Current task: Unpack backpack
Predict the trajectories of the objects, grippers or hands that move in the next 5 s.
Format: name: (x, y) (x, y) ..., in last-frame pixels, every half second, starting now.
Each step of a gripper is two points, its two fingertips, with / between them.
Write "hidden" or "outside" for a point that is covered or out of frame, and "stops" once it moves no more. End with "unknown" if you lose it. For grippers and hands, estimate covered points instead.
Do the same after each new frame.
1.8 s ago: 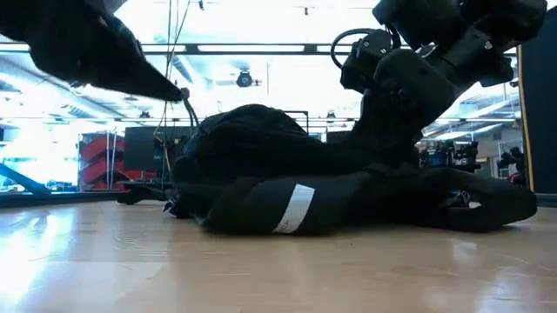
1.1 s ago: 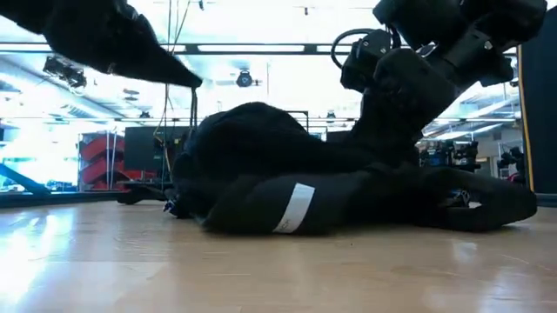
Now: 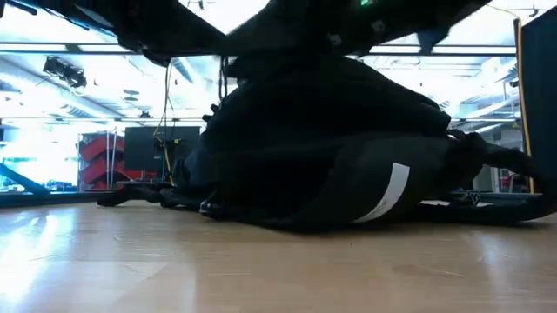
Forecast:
black backpack: (332, 155) (332, 155) (332, 155) (334, 153) (339, 154) (339, 154) (339, 153) (339, 152) (340, 153) (346, 155) (357, 155)
left gripper: (227, 48)/(231, 43) (229, 48)/(232, 43) (230, 50)/(233, 44) (229, 48)/(232, 43) (217, 81)/(219, 76) (214, 129)/(216, 124) (217, 141)/(219, 135) (223, 128)/(226, 119) (222, 118)/(228, 105) (231, 151)/(235, 142) (245, 132)/(249, 122)
right gripper: (217, 48)/(225, 72) (205, 70)/(228, 85) (210, 76)/(221, 84) (217, 61)/(223, 68) (232, 63)/(237, 72) (232, 64)/(237, 73) (232, 64)/(236, 73) (231, 63)/(236, 73) (232, 64)/(237, 74) (232, 65)/(238, 75) (229, 58)/(234, 69)

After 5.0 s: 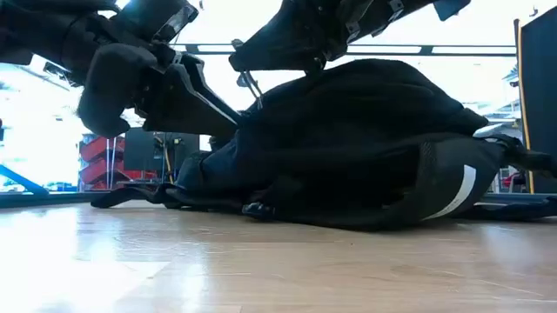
black backpack: (357, 155) (356, 155) (355, 156) (338, 159) (342, 157) (333, 165) (333, 164) (336, 160) (339, 156) stops
left gripper: (245, 132)/(249, 122) (252, 138)/(256, 129) (259, 144)/(263, 136) (248, 148)/(251, 143) (252, 137)/(254, 133) (255, 139)/(256, 134) (256, 136)/(258, 132) (257, 133)/(259, 128) stops
right gripper: (229, 58)/(234, 69) (229, 58)/(234, 69) (229, 58)/(234, 69) (328, 71)/(333, 77) (319, 90)/(327, 96) (308, 86)/(310, 113) (295, 94)/(293, 132) (283, 106)/(276, 150) (278, 113)/(269, 156) (285, 114)/(281, 134) (289, 110)/(287, 115)

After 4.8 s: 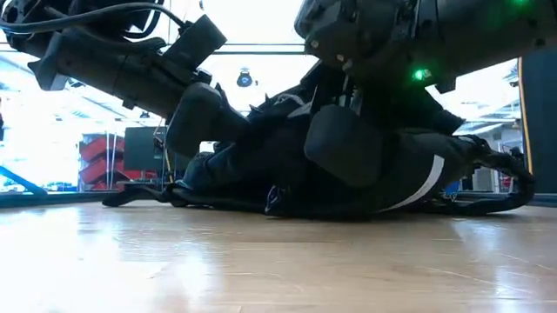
black backpack: (339, 154) (339, 155) (339, 156) (331, 158) (309, 169) (292, 171) (293, 166) (289, 161) (288, 162) stops
left gripper: (258, 130)/(259, 126) (255, 132)/(257, 128) (253, 134)/(255, 130) (241, 146)/(243, 142) (208, 170)/(210, 165) (181, 180)/(184, 176) (181, 178)/(184, 174) (193, 152)/(206, 135) (245, 107)/(257, 91) (294, 79)/(305, 66) (325, 116)/(334, 107)
right gripper: (290, 111)/(288, 116) (287, 107)/(286, 112) (285, 103)/(284, 108) (279, 112)/(279, 116) (284, 134)/(287, 141) (366, 127)/(369, 133) (369, 84)/(375, 92) (361, 96)/(366, 103) (358, 99)/(363, 105) (355, 102)/(360, 108) (352, 103)/(358, 110)

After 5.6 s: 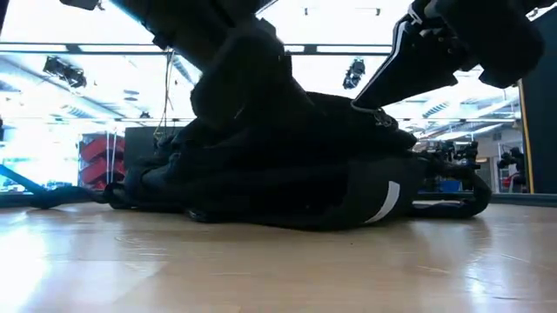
black backpack: (284, 165) (280, 163) (245, 137) (224, 119) (222, 117) (226, 123) (231, 130) (233, 131) (234, 131) (231, 131) (225, 130)
left gripper: (316, 116)/(321, 111) (306, 113)/(310, 109) (251, 50)/(255, 45) outside outside outside (248, 10)/(252, 6) outside outside outside outside
right gripper: (351, 103)/(356, 110) (345, 90)/(350, 97) (370, 89)/(374, 96) (382, 93)/(386, 99) (373, 95)/(378, 102) (358, 94)/(362, 101) (342, 92)/(347, 101) (355, 118)/(361, 125) (393, 158)/(401, 163) (400, 132)/(408, 138) (380, 60)/(385, 67)

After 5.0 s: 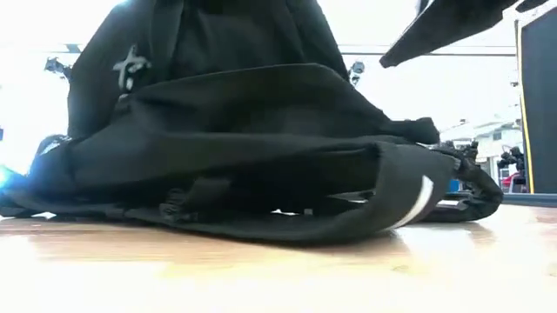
black backpack: (225, 130) (226, 130) (226, 129) (225, 130) (223, 132) (217, 140) (220, 151) (224, 148) (225, 147) (225, 147) (217, 152)
left gripper: outside outside outside outside (205, 29)/(209, 23) (186, 57)/(189, 52) (170, 96)/(173, 92) (201, 65)/(205, 58) (265, 38)/(272, 23) (308, 79)/(319, 61) (305, 123)/(316, 112)
right gripper: (380, 60)/(385, 67) (366, 109)/(371, 113) (361, 99)/(366, 104) (364, 103)/(369, 108) (378, 126)/(383, 131) (380, 148)/(386, 152) (375, 155)/(380, 161) (365, 154)/(370, 158) (359, 147)/(363, 152) stops

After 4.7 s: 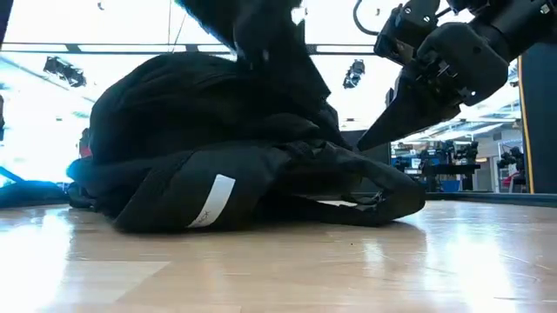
black backpack: (225, 147) (212, 155) (191, 156) (195, 157) (199, 158) (202, 158) (202, 158) (201, 159) (195, 159) (183, 157) (231, 150)
left gripper: (319, 113)/(331, 94) (297, 130)/(306, 124) (267, 108)/(275, 103) (269, 111)/(277, 107) (272, 115)/(279, 110) (273, 117)/(280, 112) (273, 117)/(280, 112) (272, 119)/(279, 114) (265, 121)/(273, 116) (254, 118)/(262, 113) (284, 82)/(291, 77)
right gripper: (356, 144)/(360, 150) (357, 144)/(361, 150) (370, 158)/(376, 165) (367, 154)/(375, 161) (364, 149)/(374, 157) (364, 146)/(374, 155) (366, 148)/(375, 159) (367, 153)/(376, 160) (378, 158)/(383, 162) (389, 150)/(393, 156) (358, 56)/(362, 63)

